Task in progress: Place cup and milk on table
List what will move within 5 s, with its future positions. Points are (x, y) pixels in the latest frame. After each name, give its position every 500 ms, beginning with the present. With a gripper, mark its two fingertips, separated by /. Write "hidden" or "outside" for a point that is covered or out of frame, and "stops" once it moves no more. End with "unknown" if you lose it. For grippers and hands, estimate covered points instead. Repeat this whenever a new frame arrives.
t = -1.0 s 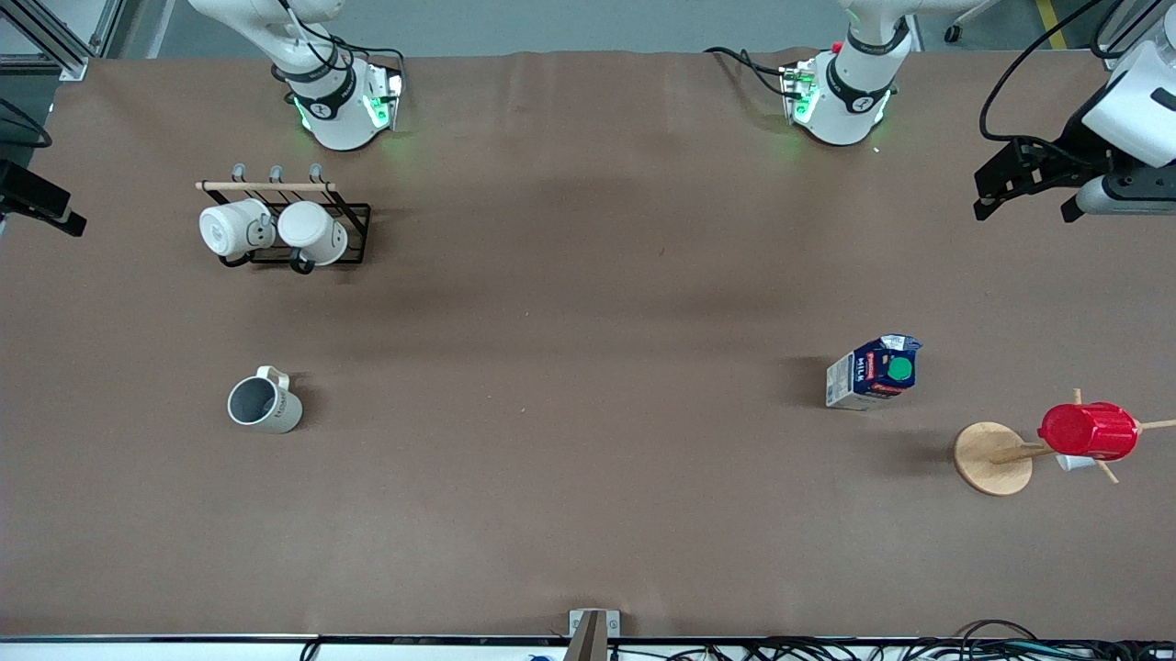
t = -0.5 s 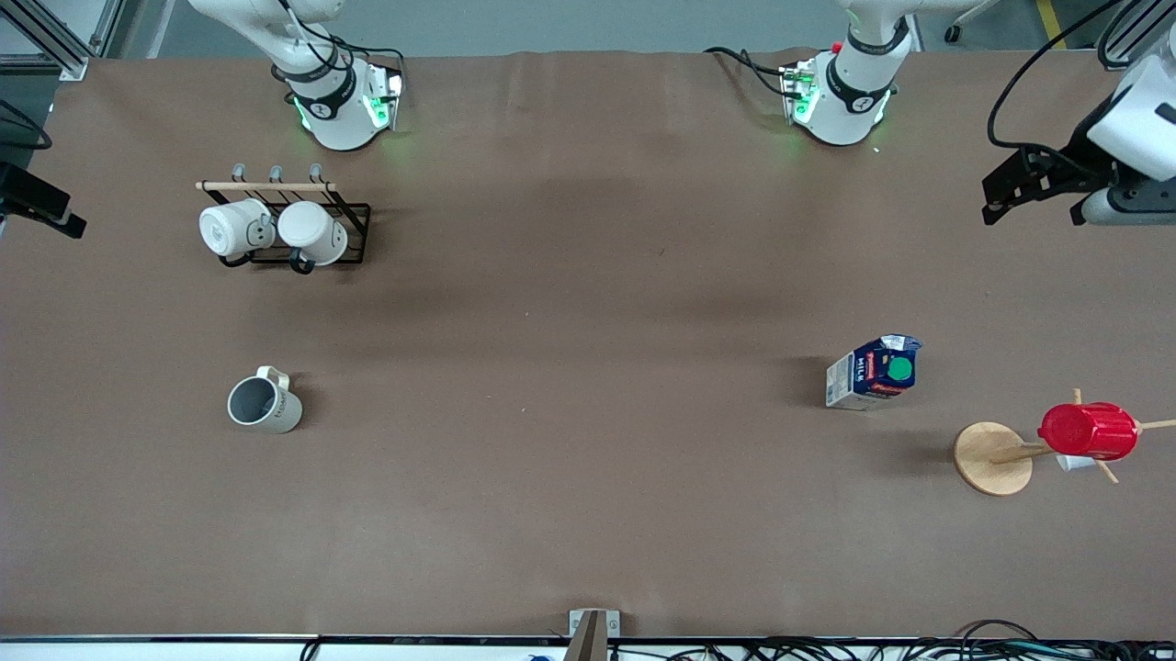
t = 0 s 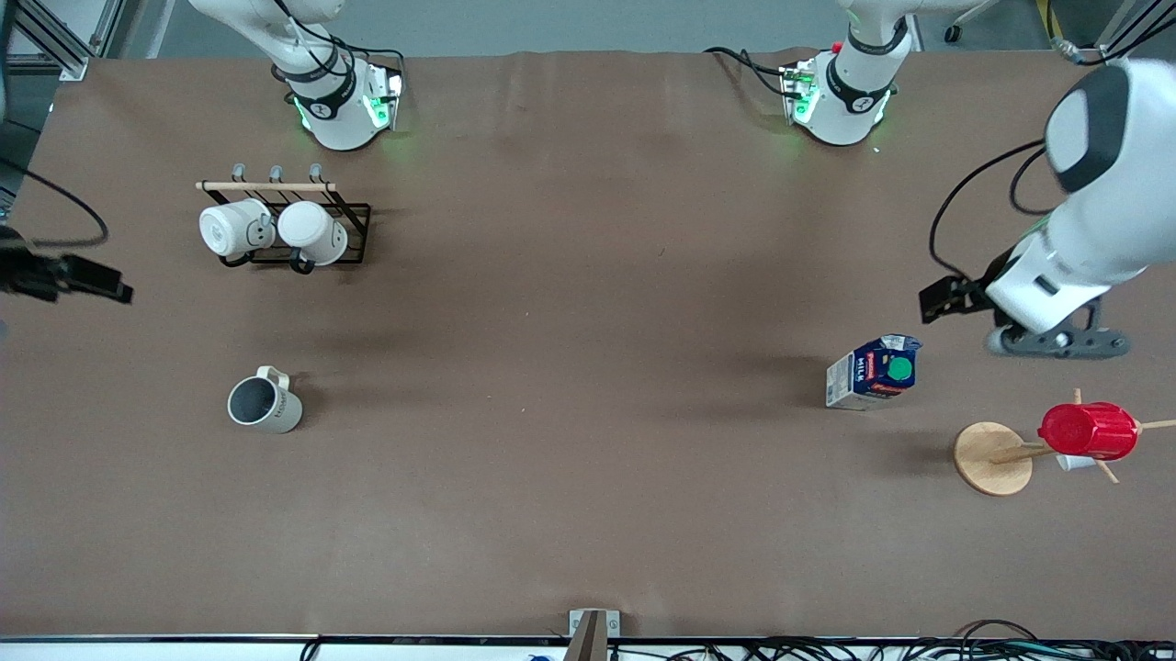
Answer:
grey mug: (265, 402) (265, 402) (265, 402) (265, 402) (280, 398) (337, 378) (463, 355) (554, 340) (581, 342) stops
blue and white milk carton: (873, 373) (873, 373) (873, 373) (874, 373) (877, 374) (862, 369) (821, 365) (774, 361) (715, 359) (669, 354) (642, 352)
robot's left gripper: (926, 319)/(992, 322) (888, 356)/(947, 361) (877, 362)/(928, 367) (879, 362)/(910, 365) (888, 365)/(911, 367) (875, 358)/(898, 360) (829, 353)/(852, 353) (774, 351)/(797, 349) (720, 351)/(742, 349) (664, 347)/(683, 346) (641, 344)/(661, 343)
robot's right gripper: (64, 297)/(131, 298) (172, 375)/(225, 376) (210, 398)/(261, 396) (221, 404)/(261, 402) (243, 402)/(245, 402) (297, 383)/(299, 383) (445, 353)/(447, 353) (539, 339)/(541, 339) (563, 340)/(566, 340) (543, 339)/(562, 343) (381, 313)/(442, 332)

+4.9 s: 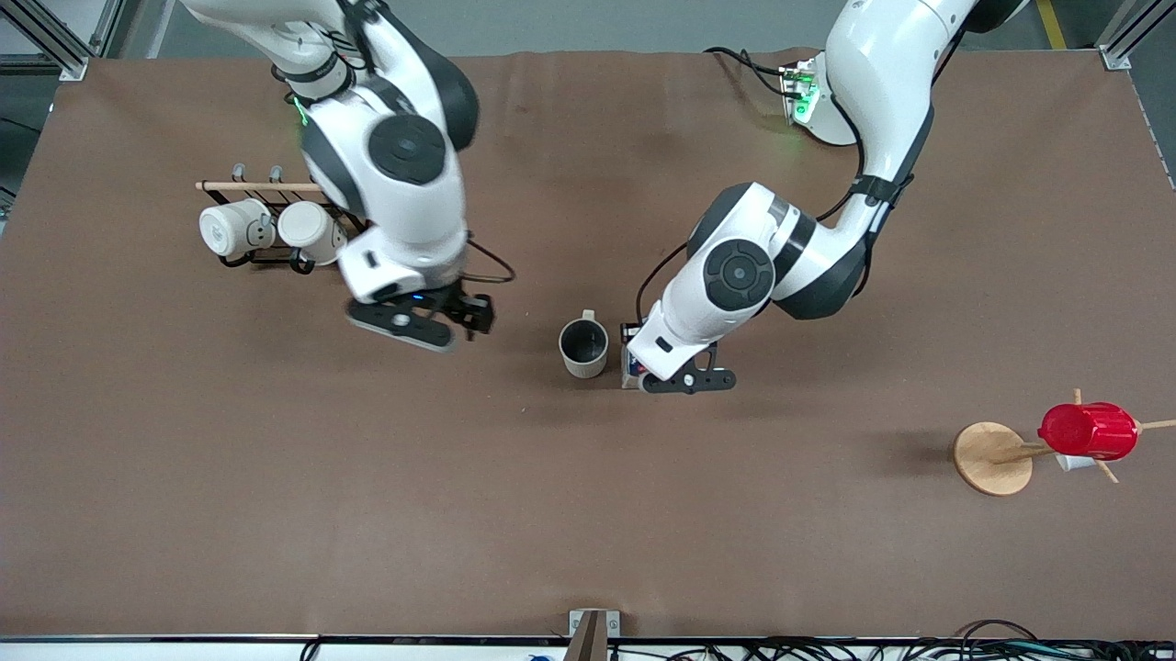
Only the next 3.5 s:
robot's left gripper: (642, 344)/(662, 344) (636, 344)/(656, 344) (629, 342)/(651, 341) (620, 343)/(659, 343) (706, 369)/(770, 362) (899, 336)/(978, 332) (954, 259)/(1033, 259) (963, 222)/(1042, 225)
robot's right gripper: (412, 316)/(468, 334) (210, 301)/(280, 319) (5, 260)/(85, 267) (16, 256)/(93, 261) stops

